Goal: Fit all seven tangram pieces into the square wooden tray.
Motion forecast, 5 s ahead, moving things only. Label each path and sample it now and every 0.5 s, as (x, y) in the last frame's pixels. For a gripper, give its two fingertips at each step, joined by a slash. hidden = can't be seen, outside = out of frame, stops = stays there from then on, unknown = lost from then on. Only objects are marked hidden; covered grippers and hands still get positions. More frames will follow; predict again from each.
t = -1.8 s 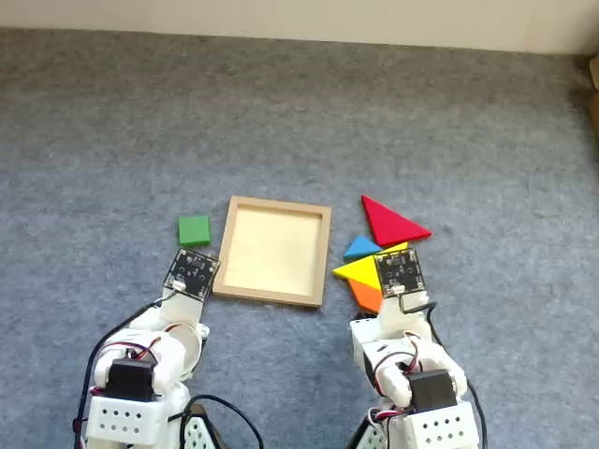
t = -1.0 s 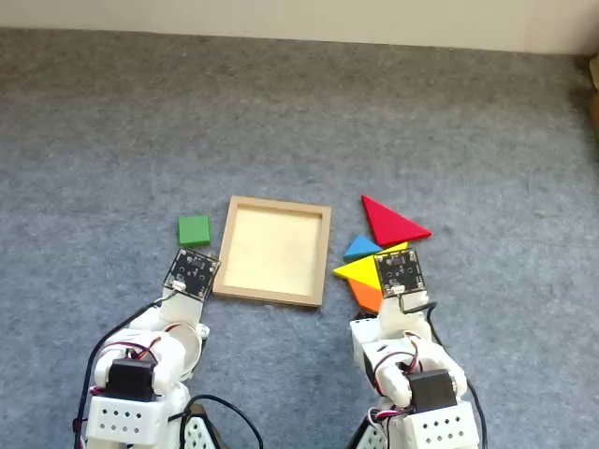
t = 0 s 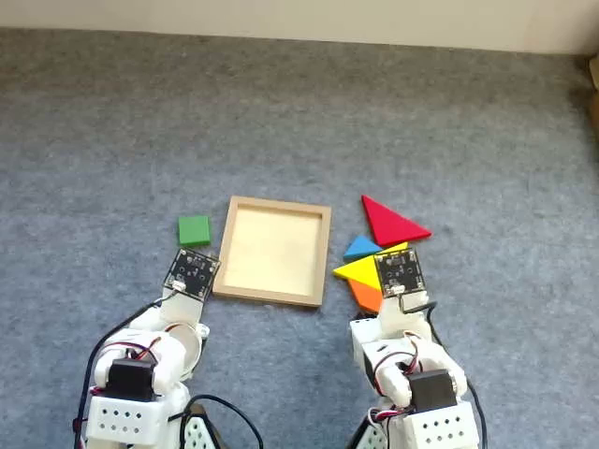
right gripper: (372, 322)/(381, 321) (372, 322)/(381, 321) (372, 322)/(381, 321) (372, 322)/(381, 321) (372, 322)/(381, 321) (404, 298)/(413, 300) (409, 280)/(418, 283) (404, 261)/(415, 264) (395, 236)/(406, 233) (382, 230)/(392, 226) (390, 232)/(401, 229)

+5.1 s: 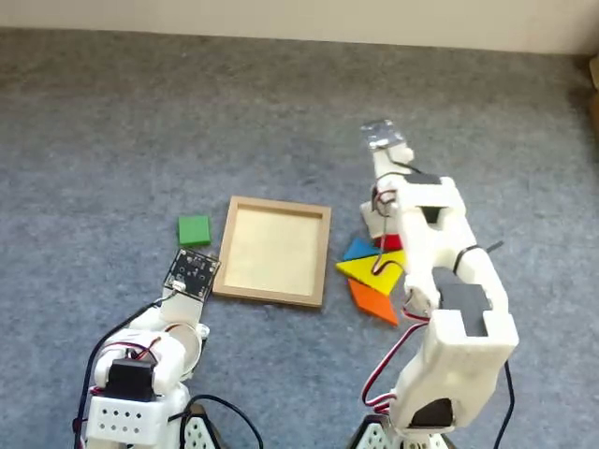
red triangle: (400, 232) (444, 261) (474, 289) (482, 313) (490, 338) (490, 338) (490, 338) hidden (490, 338) hidden hidden
right gripper: (393, 233)/(403, 230) (438, 252)/(448, 252) (468, 272)/(478, 273) (477, 292)/(487, 294) (487, 312)/(496, 315) (458, 329)/(478, 333) (452, 337)/(489, 343) (454, 340)/(496, 346) stops

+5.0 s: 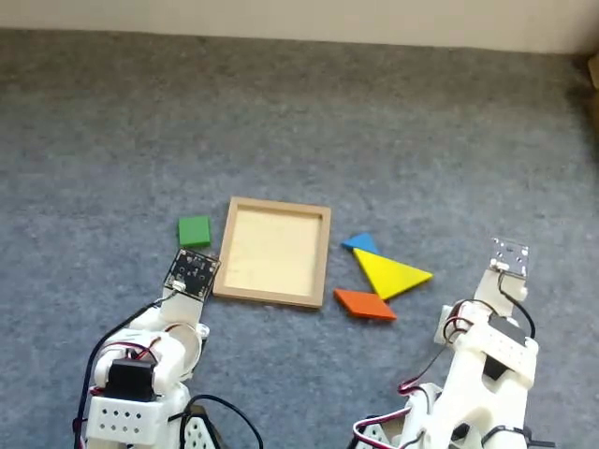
right gripper: (453, 336)/(497, 346) (452, 334)/(497, 348) (453, 332)/(497, 346) (453, 331)/(497, 345) (454, 329)/(497, 343) (454, 330)/(498, 345) (454, 331)/(498, 346) (454, 333)/(497, 347) (455, 333)/(497, 347) (459, 330)/(498, 342) (466, 325)/(501, 337)

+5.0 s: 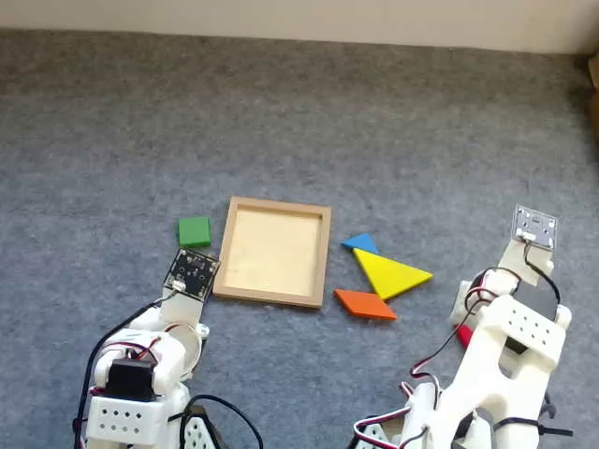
red triangle: (486, 334) (484, 336) (483, 341) (482, 346) (482, 346) (482, 347) (482, 348) (471, 357) (460, 363) hidden hidden
right gripper: (466, 325)/(501, 337) (467, 326)/(491, 334) (468, 331)/(483, 336) (467, 337)/(479, 341) (467, 338)/(479, 341) (468, 339)/(478, 342) (468, 340)/(478, 342) (459, 349)/(469, 352) (442, 342)/(463, 343) (438, 353)/(464, 352) (434, 364)/(465, 361)

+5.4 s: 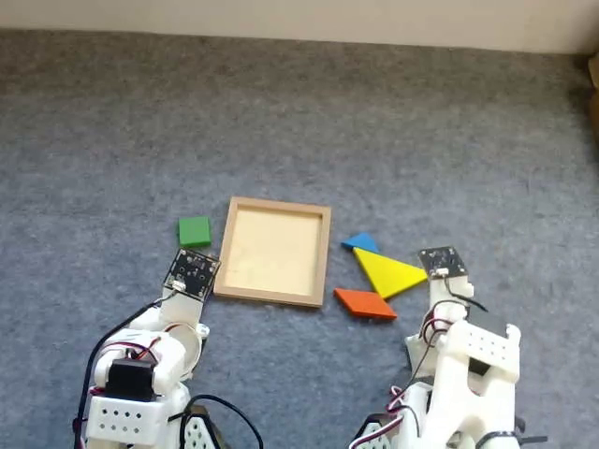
red triangle: hidden (465, 340) hidden hidden (324, 263) (304, 253) stops
right gripper: (431, 372)/(466, 369) (439, 348)/(475, 344) (397, 318)/(433, 311) (343, 288)/(380, 277) (297, 265)/(337, 259) (277, 250)/(319, 253) (274, 248)/(317, 252) (279, 249)/(319, 250) (292, 255)/(316, 255) (294, 255)/(315, 255) (315, 261)/(332, 258)

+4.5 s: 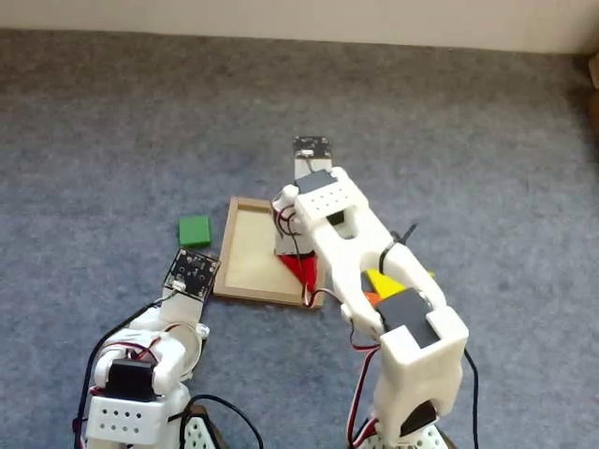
yellow triangle: (389, 274) (389, 274) (389, 274) (391, 274) (415, 289) (426, 301) (432, 311) (437, 321) (437, 321) (436, 317) (434, 313)
right gripper: (294, 255)/(315, 255) (315, 261)/(332, 258) (360, 263)/(373, 256) (370, 264)/(382, 259) (403, 268)/(415, 263) (414, 281)/(425, 277) (416, 296)/(427, 293) (418, 311)/(430, 309) (417, 311)/(429, 310) (416, 307)/(428, 307) (416, 304)/(428, 304)

